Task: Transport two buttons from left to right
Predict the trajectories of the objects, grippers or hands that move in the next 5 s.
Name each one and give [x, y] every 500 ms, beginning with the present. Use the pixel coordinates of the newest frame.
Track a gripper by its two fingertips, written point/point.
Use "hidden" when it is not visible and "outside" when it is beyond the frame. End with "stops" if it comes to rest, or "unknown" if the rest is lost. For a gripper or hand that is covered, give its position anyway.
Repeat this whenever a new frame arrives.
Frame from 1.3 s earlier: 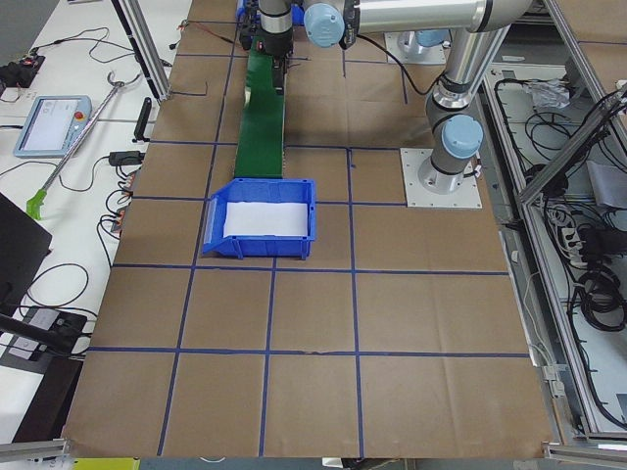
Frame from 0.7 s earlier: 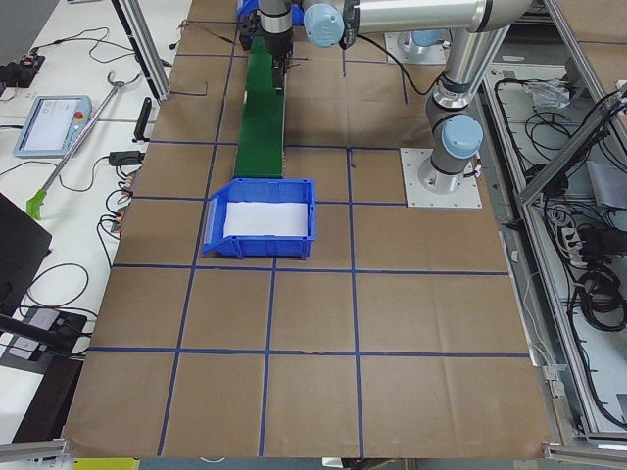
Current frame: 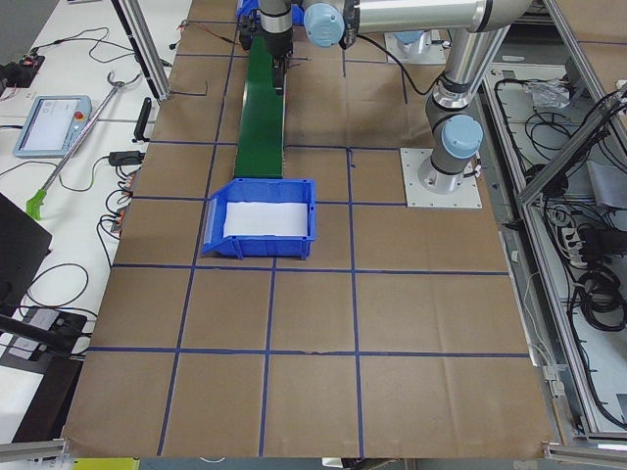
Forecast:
robot's right gripper: outside outside [268, 3]/outside [267, 6]/[267, 0] outside outside outside outside outside outside outside

